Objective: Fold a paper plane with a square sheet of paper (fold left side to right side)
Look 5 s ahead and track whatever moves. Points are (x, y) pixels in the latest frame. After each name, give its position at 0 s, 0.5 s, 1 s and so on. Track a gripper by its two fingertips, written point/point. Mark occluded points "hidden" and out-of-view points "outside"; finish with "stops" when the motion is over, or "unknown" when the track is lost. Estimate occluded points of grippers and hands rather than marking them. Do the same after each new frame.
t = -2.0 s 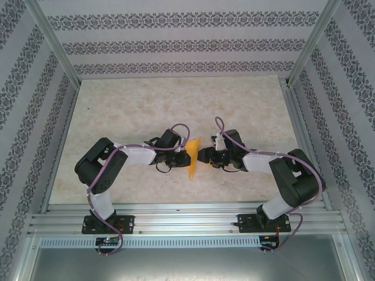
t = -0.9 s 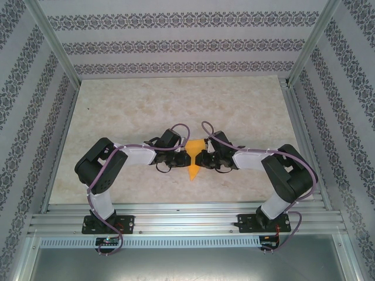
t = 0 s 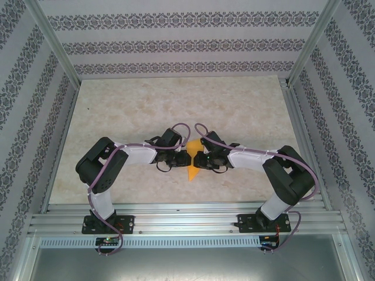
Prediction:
robot's left gripper: (188, 164)/(190, 164) (188, 164)/(190, 164) (188, 164)/(190, 164) (188, 164)/(190, 164) (188, 164)/(190, 164) (188, 164)/(190, 164) (188, 164)/(191, 164) (179, 161)/(187, 161) (181, 158)/(188, 158) (189, 152)/(194, 151) (187, 158)/(189, 157)
robot's right gripper: (195, 164)/(198, 165) (195, 161)/(201, 163) (212, 158)/(215, 160) (204, 161)/(206, 163) (198, 157)/(200, 159) (195, 155)/(198, 158) stops

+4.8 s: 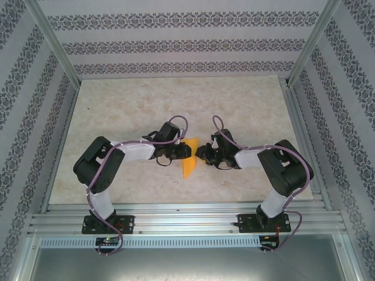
robot's left gripper: (187, 155)/(191, 155) (187, 157)/(189, 157) (187, 157)/(189, 157) (187, 157)/(189, 157) (188, 157)/(189, 157) (188, 157)/(189, 157) (188, 157)/(189, 157) (188, 157)/(189, 157) (184, 156)/(187, 156) (180, 150)/(183, 150) (186, 165)/(193, 165)

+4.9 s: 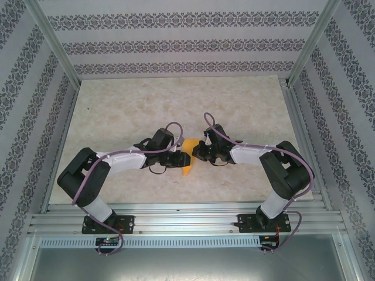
robot's left gripper: (185, 164)/(191, 163) (186, 166)/(194, 167) (188, 169)/(196, 170) (190, 165)/(198, 167) (190, 169)/(197, 170) (191, 176)/(198, 177) (183, 158)/(190, 158) (184, 161)/(188, 161) stops
robot's right gripper: (192, 155)/(192, 155) (192, 155)/(192, 155) (192, 155)/(192, 155) (192, 155)/(192, 155) (193, 155)/(193, 155) (192, 156)/(192, 156) (192, 156)/(192, 156) (192, 155)/(192, 155) (190, 153)/(190, 153) (190, 154)/(190, 154) (196, 154)/(202, 156)

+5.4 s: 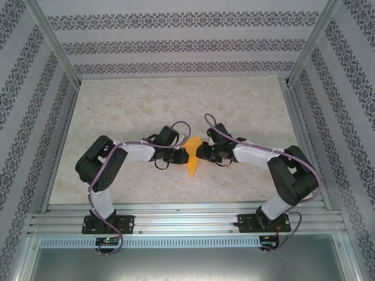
robot's left gripper: (186, 160)/(188, 161) (186, 160)/(188, 160) (186, 160)/(188, 160) (186, 160)/(188, 160) (177, 155)/(181, 155) (182, 155)/(184, 154) (182, 155)/(183, 155) (182, 155)/(183, 155) (182, 155)/(183, 155) (173, 150)/(176, 150) (175, 150)/(177, 149)
robot's right gripper: (197, 155)/(201, 157) (195, 154)/(195, 154) (192, 154)/(192, 154) (190, 154)/(190, 154) (188, 155)/(188, 155) (188, 155)/(188, 155) (186, 154)/(186, 154) (186, 155)/(186, 155) (184, 156)/(184, 156) (182, 156)/(183, 157) (178, 155)/(183, 157)

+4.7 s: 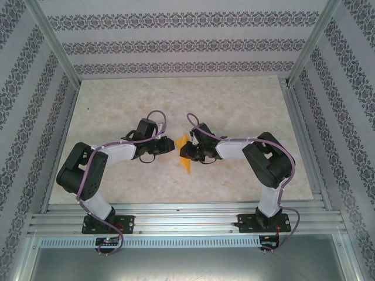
robot's left gripper: (172, 148)/(175, 147) (177, 149)/(179, 148) (176, 137)/(177, 136) (188, 130)/(189, 129) (189, 139)/(190, 138) (189, 139)/(190, 139) (189, 139)/(190, 139) (189, 139)/(190, 139) (189, 139)/(190, 139) (189, 139)/(190, 138) (179, 127)/(182, 126)
robot's right gripper: (181, 156)/(183, 157) (179, 154)/(184, 156) (181, 153)/(185, 154) (181, 153)/(185, 154) (181, 153)/(185, 154) (181, 151)/(186, 152) (188, 157)/(191, 157) (185, 160)/(187, 160) stops

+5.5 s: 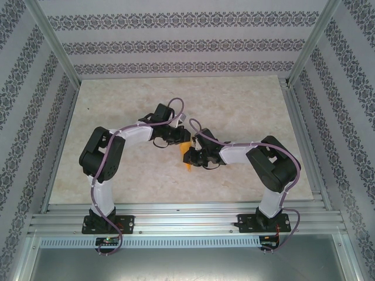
robot's left gripper: (190, 141)/(192, 141) (190, 149)/(191, 148) (190, 149)/(191, 148) (190, 149)/(191, 149) (190, 149)/(191, 149) (190, 149)/(191, 149) (190, 149)/(191, 148) (190, 149)/(191, 148) (190, 149)/(191, 148) (190, 148)/(191, 148) (194, 144)/(196, 143)
robot's right gripper: (184, 162)/(185, 163) (184, 162)/(185, 162) (185, 165)/(187, 166) (184, 169)/(186, 169) (184, 172)/(186, 172) (189, 168)/(191, 169) (184, 167)/(186, 168) (185, 176)/(187, 177) (191, 158)/(192, 158) (185, 165)/(186, 165) (185, 164)/(186, 165)

